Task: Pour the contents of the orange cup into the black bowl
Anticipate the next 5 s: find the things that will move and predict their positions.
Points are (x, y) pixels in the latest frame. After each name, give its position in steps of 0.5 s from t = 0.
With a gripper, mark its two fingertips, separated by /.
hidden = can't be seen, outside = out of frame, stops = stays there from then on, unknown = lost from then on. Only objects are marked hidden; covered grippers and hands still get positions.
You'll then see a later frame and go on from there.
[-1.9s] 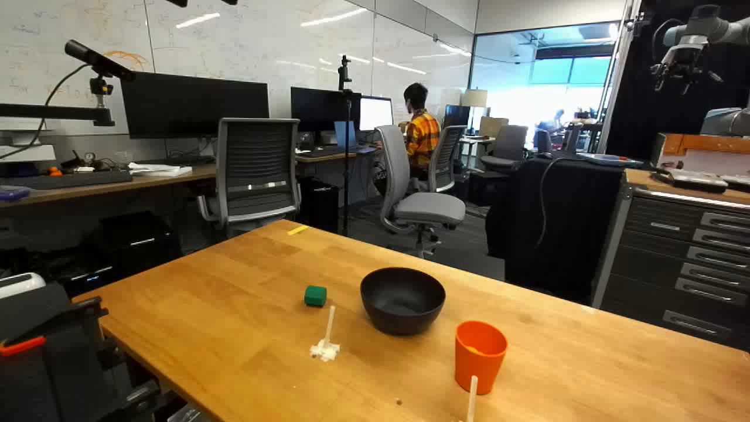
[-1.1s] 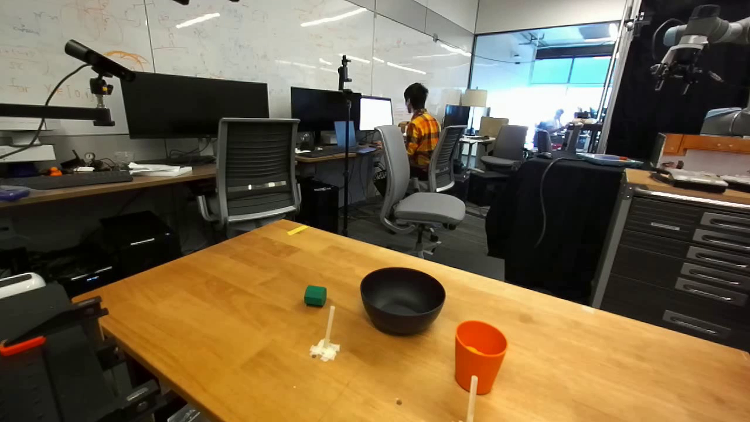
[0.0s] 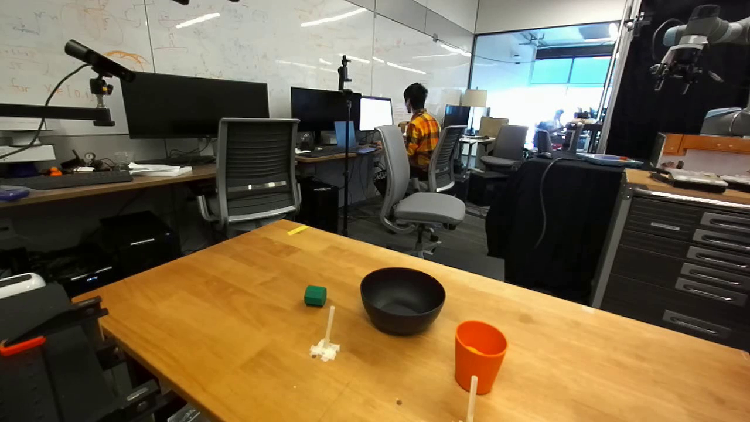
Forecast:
gripper: outside/(183, 2) outside/(185, 4) outside (367, 16)/(318, 15) (429, 55)/(379, 46) (464, 90)/(413, 74) (493, 151)/(440, 128) (532, 206)/(476, 174) (550, 255)/(495, 218) (554, 270)/(502, 233) (555, 262)/(504, 228)

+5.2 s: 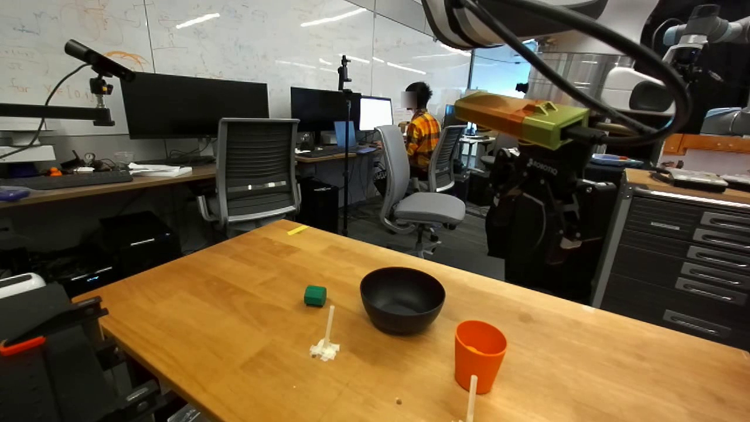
orange cup: (479, 358) (479, 358) (479, 358) (479, 358) (479, 358) (479, 358) (479, 357) (478, 357) (476, 354) (480, 348) (473, 327)
gripper: (556, 262)/(504, 228) (554, 264)/(503, 230) (549, 275)/(499, 240) (514, 344)/(473, 300) (508, 369)/(470, 323) (514, 380)/(477, 333) (509, 398)/(476, 351) (495, 383)/(483, 366) (490, 370)/(488, 367) (495, 363)/(493, 360) (488, 338)/(486, 336)

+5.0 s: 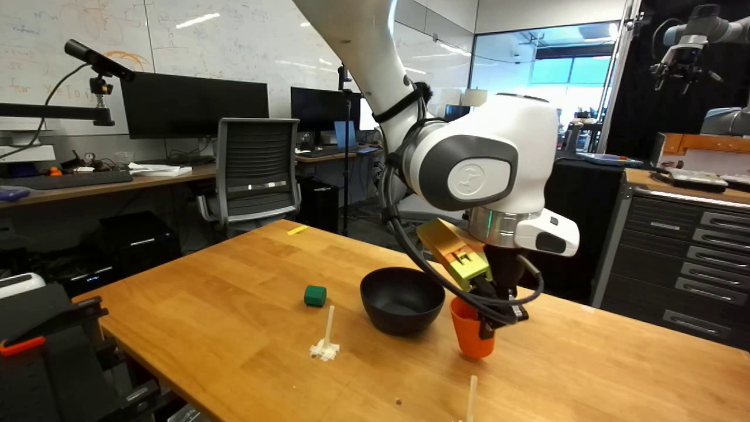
orange cup: (473, 327) (472, 307) (471, 287) (459, 278) (447, 270) (449, 271) (450, 273) (444, 275) (445, 272) (447, 268) (448, 265)
gripper: (488, 338)/(486, 336) (479, 318)/(477, 316) (480, 297)/(479, 295) (453, 284)/(452, 282) (446, 281)/(445, 279) (450, 285)/(450, 282) (448, 287)/(448, 285) (441, 290)/(441, 288) (443, 283)/(442, 281) (451, 268)/(450, 266) (446, 279)/(445, 277)

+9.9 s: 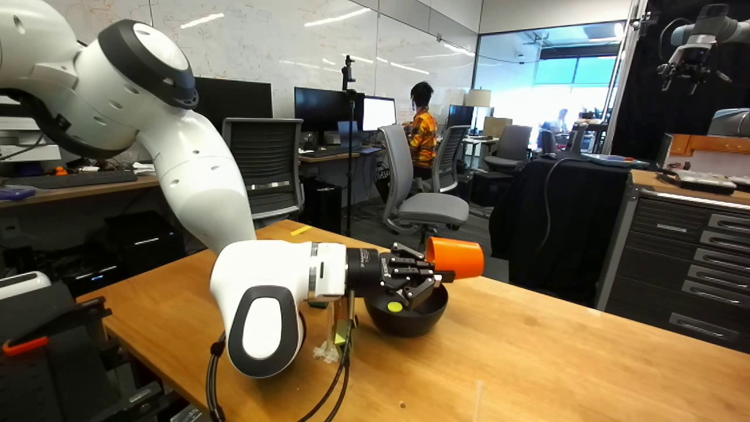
orange cup: (455, 258) (456, 243) (454, 236) (452, 230) (449, 228) (449, 230) (452, 229) (455, 225) (457, 226) (464, 262) (481, 285)
gripper: (448, 274)/(447, 272) (451, 256)/(450, 254) (449, 247)/(448, 246) (447, 240)/(446, 239) (445, 238)/(443, 236) (446, 240)/(444, 239) (447, 239)/(446, 238) (451, 234)/(450, 233) (453, 232)/(452, 231) (460, 280)/(459, 278) (473, 301)/(472, 299)

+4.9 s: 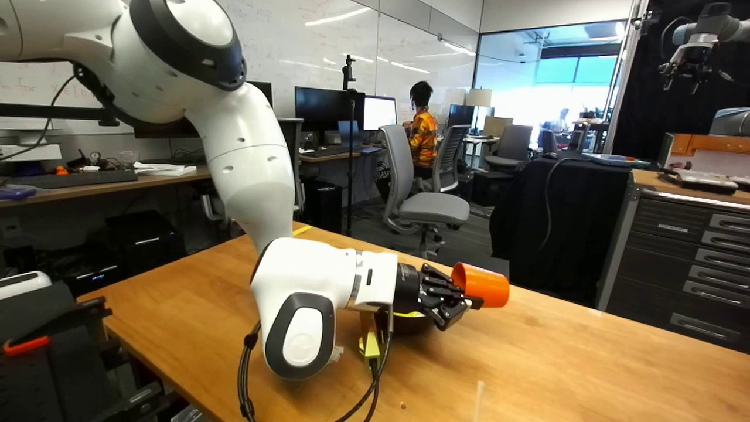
orange cup: (480, 286) (485, 278) (503, 261) (467, 285) (429, 309) (404, 341) (420, 370) (434, 364) (444, 361) (445, 366) (445, 368)
gripper: (473, 300)/(472, 298) (477, 292)/(476, 290) (496, 278)/(494, 275) (476, 295)/(475, 292) (431, 319)/(430, 316) (408, 349)/(406, 345) (432, 388)/(430, 385) (448, 377)/(446, 374) (451, 379)/(446, 369) (452, 397)/(432, 355) (461, 398)/(431, 342)

